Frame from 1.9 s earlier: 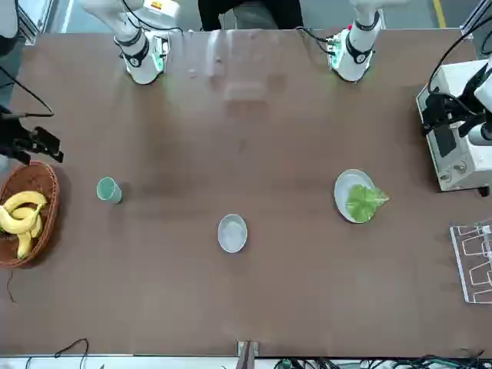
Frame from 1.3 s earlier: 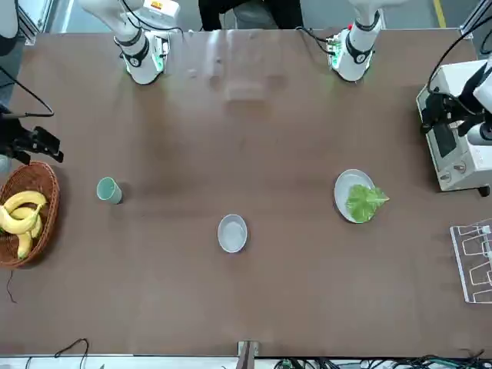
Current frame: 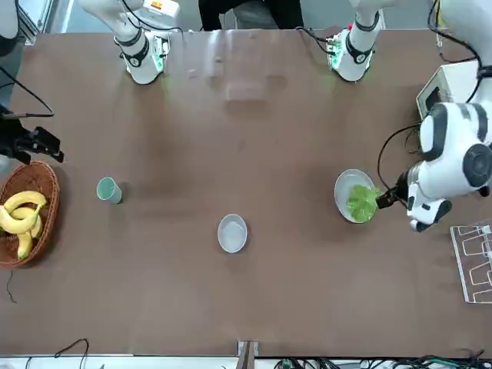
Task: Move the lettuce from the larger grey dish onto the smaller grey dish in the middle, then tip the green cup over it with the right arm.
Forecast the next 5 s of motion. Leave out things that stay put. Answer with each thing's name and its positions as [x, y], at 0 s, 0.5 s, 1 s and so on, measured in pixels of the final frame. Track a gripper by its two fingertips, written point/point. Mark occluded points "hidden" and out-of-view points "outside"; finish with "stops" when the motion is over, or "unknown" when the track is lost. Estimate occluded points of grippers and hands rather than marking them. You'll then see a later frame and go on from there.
lettuce leaf: [365, 202] [365, 202] [365, 202] [366, 201] [338, 202] [304, 203] [270, 204] [247, 219] [239, 228] [232, 235] [234, 240]
left gripper: [62, 155]/[61, 161] [59, 155]/[58, 161] [57, 160]/[37, 181] [59, 170]/[39, 199] [66, 174]/[50, 204] [75, 177]/[61, 206] [83, 179]/[73, 208] [90, 183]/[83, 211] [95, 185]/[88, 213] [99, 185]/[92, 213] [102, 182]/[98, 210]
right gripper: [377, 199]/[380, 208] [370, 203]/[373, 211] [367, 206]/[370, 214] [368, 209]/[370, 214] [341, 210]/[343, 214] [307, 210]/[309, 215] [273, 211]/[276, 215] [251, 222]/[255, 226] [243, 227]/[246, 232] [236, 232]/[240, 237] [238, 236]/[243, 241]

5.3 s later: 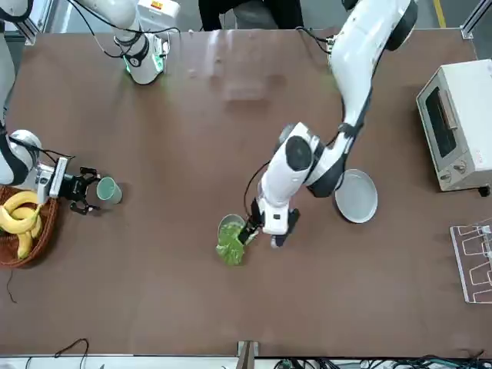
green cup: [109, 191] [109, 191] [111, 193] [113, 198] [118, 210] [123, 222] [133, 232] [159, 231] [186, 230] [206, 226] [214, 220]
left gripper: [105, 180]/[101, 208] [107, 180]/[103, 209] [111, 183]/[107, 210] [117, 189]/[113, 211] [123, 200]/[118, 222] [128, 211]/[122, 234] [138, 220]/[131, 243] [165, 218]/[157, 240] [191, 217]/[182, 237] [212, 213]/[202, 231] [221, 207]/[212, 223]
right gripper: [238, 238]/[244, 244] [299, 242]/[307, 249] [357, 223]/[363, 233] [384, 177]/[386, 187] [392, 164]/[394, 175] [400, 152]/[402, 163] [408, 142]/[409, 154] [412, 143]/[413, 154] [416, 144]/[418, 154] [421, 146]/[422, 155] [424, 148]/[427, 157]

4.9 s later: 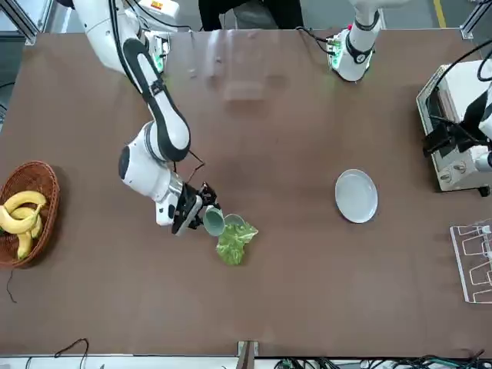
green cup: [214, 221] [218, 220] [219, 220] [220, 219] [223, 217] [225, 214] [225, 212] [226, 211] [227, 210] [227, 207] [228, 206]
left gripper: [220, 208]/[211, 224] [224, 207]/[217, 221] [226, 207]/[219, 220] [228, 208]/[221, 219] [230, 207]/[224, 217] [233, 207]/[227, 215] [234, 206]/[228, 214] [234, 205]/[228, 213] [234, 204]/[229, 211] [235, 202]/[230, 208] [236, 202]/[230, 206]

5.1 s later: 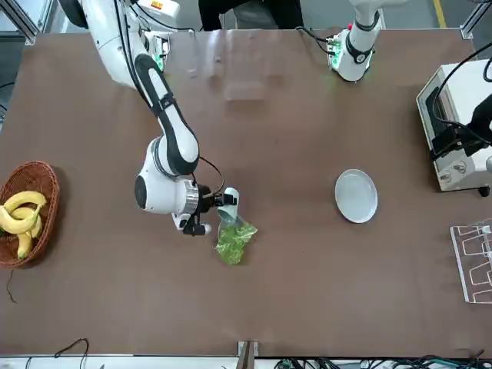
green cup: [228, 205] [229, 204] [230, 204] [225, 208] [212, 218] [195, 227] [176, 222] [153, 209] [139, 201] [122, 194] [113, 190]
left gripper: [237, 201]/[231, 206] [237, 203]/[232, 204] [238, 205]/[232, 202] [232, 206]/[226, 207] [218, 207]/[211, 220] [199, 213]/[192, 232] [178, 210]/[173, 232] [155, 198]/[153, 222] [141, 190]/[139, 214] [124, 183]/[122, 207] [115, 179]/[112, 203]

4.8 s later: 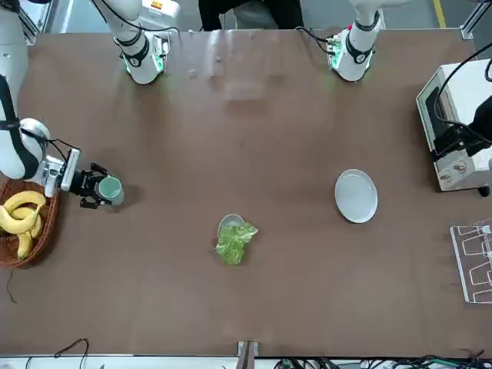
left gripper: [115, 179]/[111, 203] [117, 179]/[114, 202] [115, 179]/[112, 203] [115, 178]/[109, 206] [103, 184]/[94, 212] [91, 207]/[76, 236] [102, 225]/[82, 242] [96, 218]/[74, 230] [85, 202]/[65, 211] [68, 181]/[65, 186] [59, 166]/[56, 171]
right gripper: [431, 152]/[434, 161] [437, 153]/[440, 161] [437, 153]/[440, 161] [444, 154]/[448, 161] [446, 154]/[449, 161] [444, 154]/[447, 161] [443, 152]/[446, 161] stops

